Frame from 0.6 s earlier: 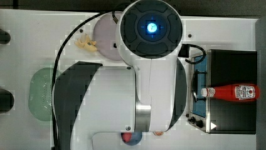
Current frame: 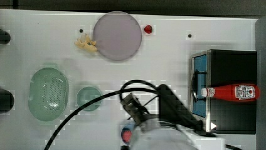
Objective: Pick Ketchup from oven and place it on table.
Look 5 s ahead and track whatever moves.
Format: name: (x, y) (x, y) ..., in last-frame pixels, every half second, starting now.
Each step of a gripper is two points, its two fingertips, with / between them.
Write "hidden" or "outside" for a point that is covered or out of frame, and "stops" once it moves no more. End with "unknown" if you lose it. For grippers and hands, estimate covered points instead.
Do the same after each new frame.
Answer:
red ketchup bottle: (232, 92) (232, 92) (232, 92) (232, 92) (232, 91) (232, 90) (232, 87) (233, 83) (195, 74) (137, 65) (122, 83)
gripper: (158, 133)/(136, 105) (199, 118)/(187, 90) (238, 118)/(236, 91) (250, 108)/(249, 84) (232, 102)/(233, 81) (236, 101)/(238, 81) (240, 99)/(242, 84) (246, 93)/(244, 77) (231, 71)/(223, 50) (149, 65)/(135, 49) (127, 87)/(116, 77)

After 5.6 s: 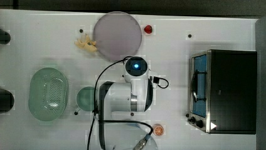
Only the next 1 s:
gripper: (140, 92)/(132, 81) (142, 92)/(132, 79) (140, 83)/(128, 66)

